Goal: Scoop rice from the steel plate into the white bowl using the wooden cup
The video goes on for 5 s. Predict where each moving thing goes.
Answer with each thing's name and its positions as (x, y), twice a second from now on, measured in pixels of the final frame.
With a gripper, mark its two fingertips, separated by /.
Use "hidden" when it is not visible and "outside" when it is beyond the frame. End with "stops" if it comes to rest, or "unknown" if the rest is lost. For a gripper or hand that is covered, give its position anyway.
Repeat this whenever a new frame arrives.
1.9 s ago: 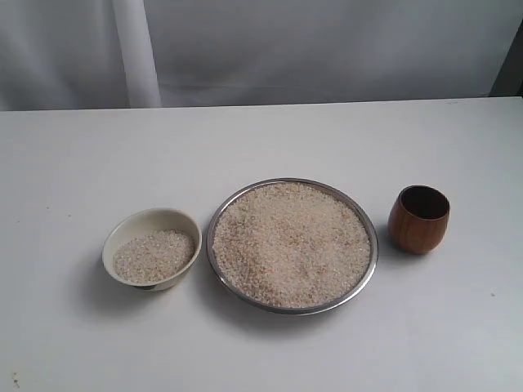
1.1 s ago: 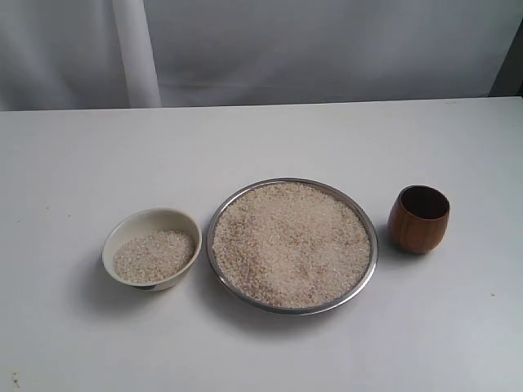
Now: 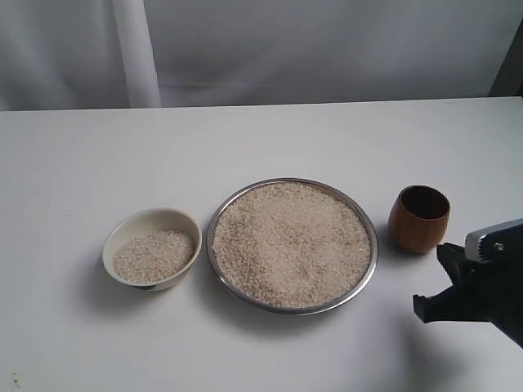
brown wooden cup: (418, 219) (418, 219) (418, 219) (418, 219) (418, 219) (418, 219) (418, 219) (418, 219) (418, 219) (423, 214) (418, 203)
robot's right gripper: (442, 249)/(442, 249) (415, 264)/(478, 248) (409, 251)/(487, 235) (394, 210)/(470, 197) (384, 222)/(456, 211) (377, 215)/(445, 207) (374, 206)/(442, 199) (377, 205)/(445, 199) (381, 206)/(447, 201) (389, 206)/(439, 202) (376, 185)/(427, 174)

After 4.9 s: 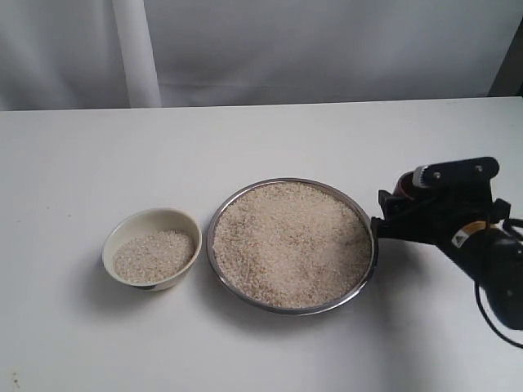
brown wooden cup: (418, 203) hidden hidden hidden hidden hidden hidden hidden (304, 229) (300, 228) (287, 233)
steel plate of rice: (293, 246) (293, 246) (293, 246) (293, 246) (293, 246) (293, 246) (293, 246) (293, 246) (292, 246) (290, 247) (282, 249)
robot's right gripper: (381, 199)/(432, 191) (349, 153)/(390, 112) (346, 143)/(335, 81) (354, 184)/(326, 139) (354, 203)/(323, 162) (352, 213)/(321, 174) (334, 225)/(303, 185) (323, 237)/(296, 195) (305, 251)/(284, 205) (289, 261)/(283, 211) (260, 266)/(269, 216)

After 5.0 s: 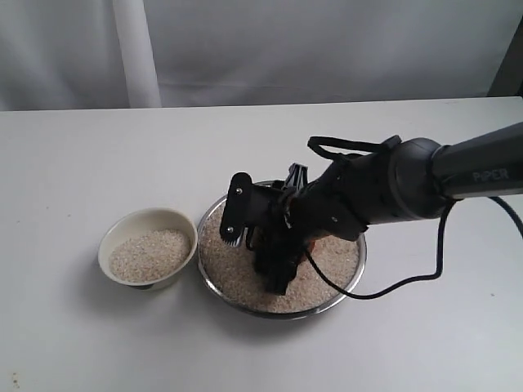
brown wooden cup: (287, 233) hidden hidden (241, 189) (233, 171) hidden hidden (153, 185) (156, 180) (157, 176) (154, 176)
robot's right gripper: (260, 266)/(269, 216) (249, 264)/(265, 215) (228, 232)/(258, 189) (210, 204)/(247, 164) (198, 185)/(237, 146) (147, 170)/(166, 112) (143, 203)/(146, 143) (152, 217)/(133, 163) (162, 209)/(129, 162) (175, 201)/(132, 164) (172, 194)/(121, 168)

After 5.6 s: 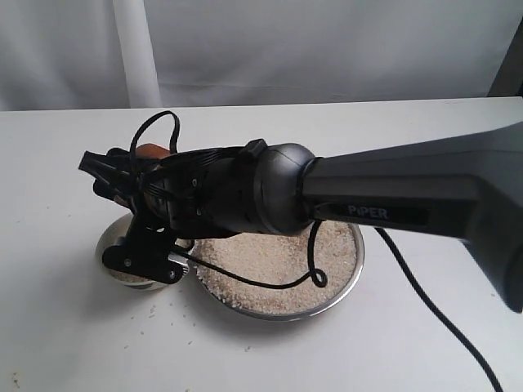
brown wooden cup: (150, 176) hidden hidden hidden hidden hidden hidden (267, 231) hidden hidden hidden
robot's right gripper: (168, 194)/(112, 174) (204, 160)/(178, 107) (310, 174)/(285, 128) (317, 198)/(288, 158) (321, 211)/(290, 174) (290, 235)/(260, 196) (268, 253)/(246, 208) (256, 261)/(242, 212) (247, 266)/(246, 215) (240, 249)/(257, 200) (211, 206)/(243, 163)

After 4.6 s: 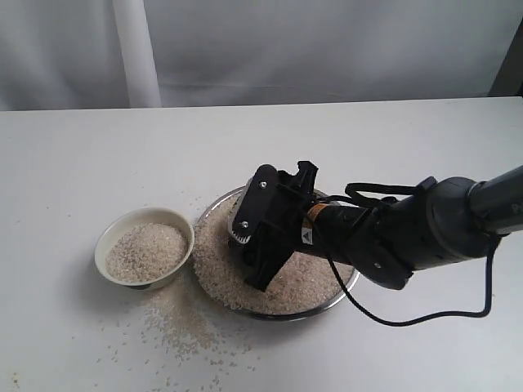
brown wooden cup: hidden hidden hidden hidden (153, 183) (154, 180) (156, 175) (158, 173) hidden hidden hidden
robot's right gripper: (234, 240)/(256, 192) (209, 206)/(241, 161) (160, 199)/(174, 142) (142, 214)/(134, 157) (153, 215)/(131, 163) (160, 209)/(126, 163) (165, 201)/(124, 162) (175, 198)/(130, 165) (172, 199)/(120, 173) (170, 202)/(118, 176) (288, 176)/(259, 128)

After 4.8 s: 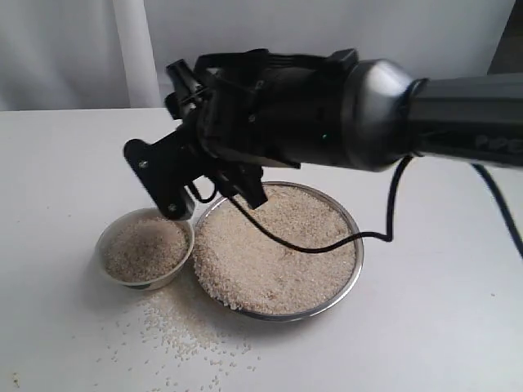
brown wooden cup: hidden hidden hidden hidden hidden (270, 247) (268, 238) (265, 235) (261, 240) (251, 241) hidden
robot's right gripper: (222, 167)/(191, 115) (320, 199)/(289, 157) (315, 209)/(283, 171) (302, 209)/(273, 171) (293, 215)/(264, 178) (273, 237)/(242, 199) (263, 254)/(240, 209) (254, 264)/(242, 214) (245, 272)/(243, 221) (224, 267)/(239, 217) (220, 261)/(238, 213)

